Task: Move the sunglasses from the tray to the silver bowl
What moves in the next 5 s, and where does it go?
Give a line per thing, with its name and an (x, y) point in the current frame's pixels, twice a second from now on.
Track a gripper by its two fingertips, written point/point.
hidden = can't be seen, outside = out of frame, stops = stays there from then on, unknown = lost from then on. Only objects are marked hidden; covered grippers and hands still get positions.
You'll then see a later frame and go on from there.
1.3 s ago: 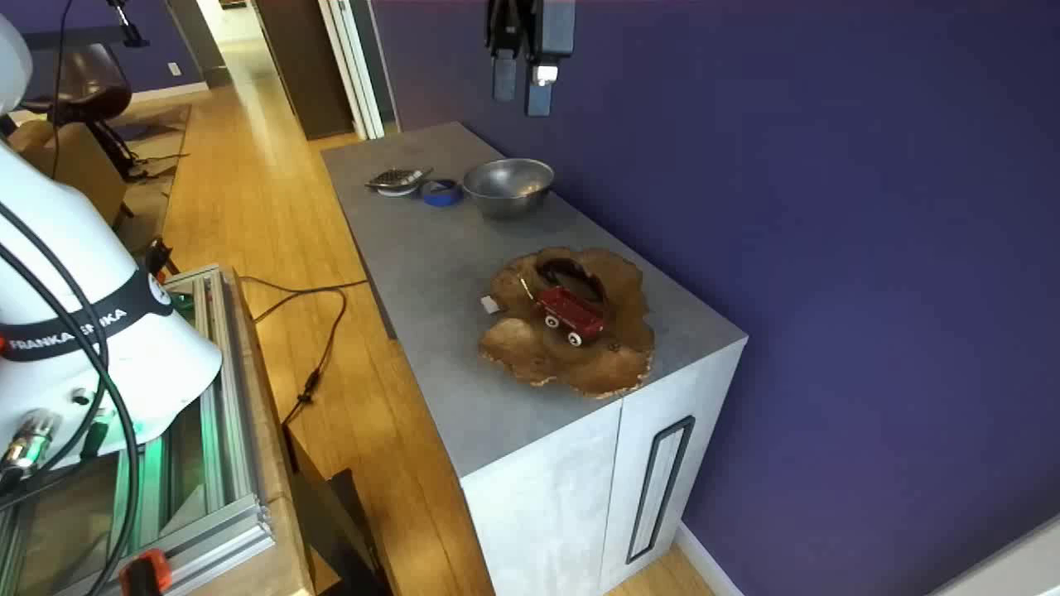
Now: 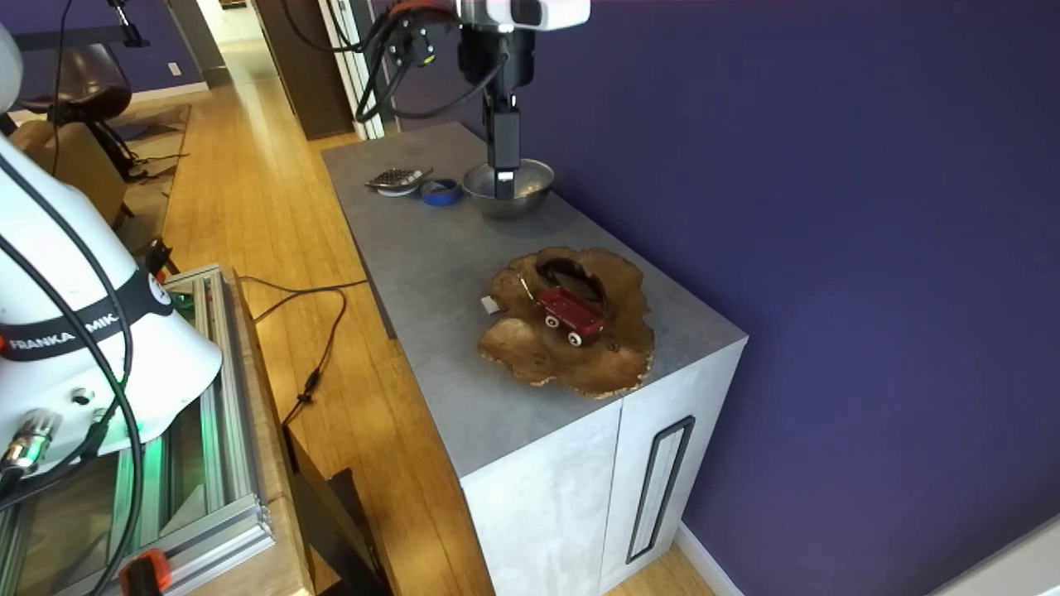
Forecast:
black sunglasses: (570, 276) (570, 276) (570, 276) (571, 278) (576, 283) (580, 288) (582, 290) (584, 290) (585, 268) (548, 171) (480, 123)
gripper: (507, 197)/(500, 168) (474, 228)/(464, 201) (506, 233)/(503, 201) (535, 254)/(545, 216) (561, 265)/(567, 225) (568, 279)/(571, 236) (571, 296)/(575, 261) (572, 285)/(574, 271) (573, 269)/(573, 267) (536, 169)/(536, 166) (442, 116)/(441, 114)

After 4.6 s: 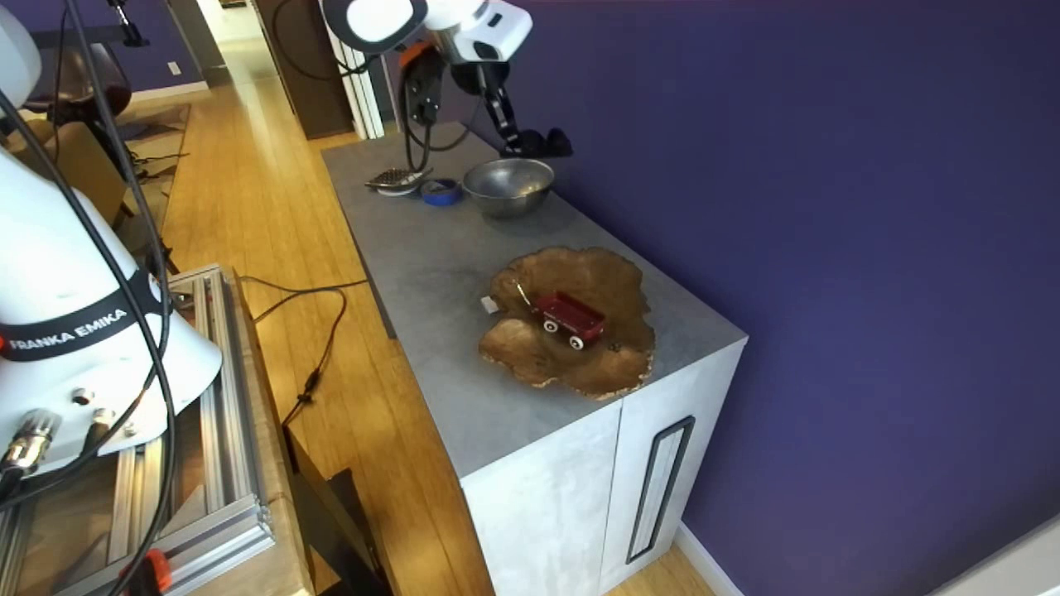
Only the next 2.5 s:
black sunglasses: (538, 146) (465, 118) (473, 135) (494, 157) (512, 179) (515, 189)
gripper: (518, 146)/(517, 144) (441, 117)/(440, 115) (448, 140)/(447, 138) (484, 147)/(483, 145) (491, 184)/(488, 176) (507, 175)/(499, 149)

